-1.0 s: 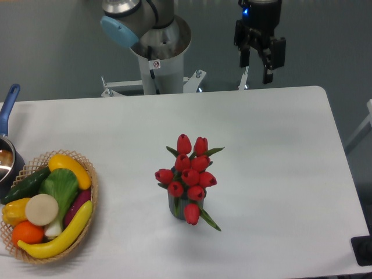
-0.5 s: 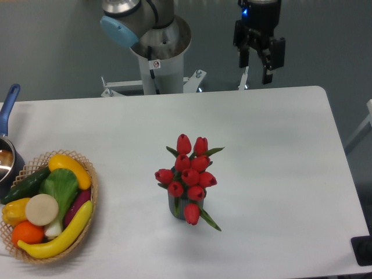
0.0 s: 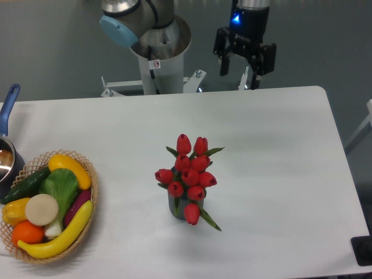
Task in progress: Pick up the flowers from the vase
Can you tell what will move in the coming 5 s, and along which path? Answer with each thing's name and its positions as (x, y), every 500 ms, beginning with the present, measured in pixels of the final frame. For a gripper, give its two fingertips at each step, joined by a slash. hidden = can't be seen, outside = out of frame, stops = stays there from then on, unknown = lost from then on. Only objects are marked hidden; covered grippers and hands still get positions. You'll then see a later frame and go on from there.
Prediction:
red tulip bouquet: (189, 177) (189, 177) (189, 177) (189, 177) (189, 177) (189, 177) (188, 177) (187, 177) (186, 175) (185, 166) (184, 157)
gripper: (254, 86)/(227, 74) (215, 116)/(188, 99) (204, 138)/(175, 117) (208, 157)/(179, 135) (206, 175)/(178, 152) (208, 180)/(180, 157) (206, 190)/(179, 165) (199, 193)/(175, 171) (193, 190)/(177, 175) (194, 187)/(179, 173) (191, 175)/(173, 161)

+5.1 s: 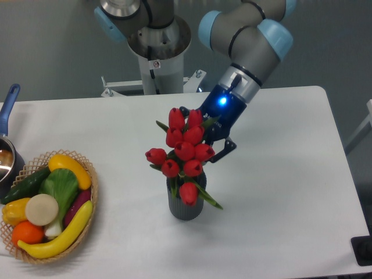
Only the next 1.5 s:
red tulip bouquet: (184, 155) (192, 144) (200, 134) (205, 128)
gripper: (191, 171)/(173, 157) (195, 162)/(175, 148) (199, 154)/(178, 141) (213, 145)/(191, 131)

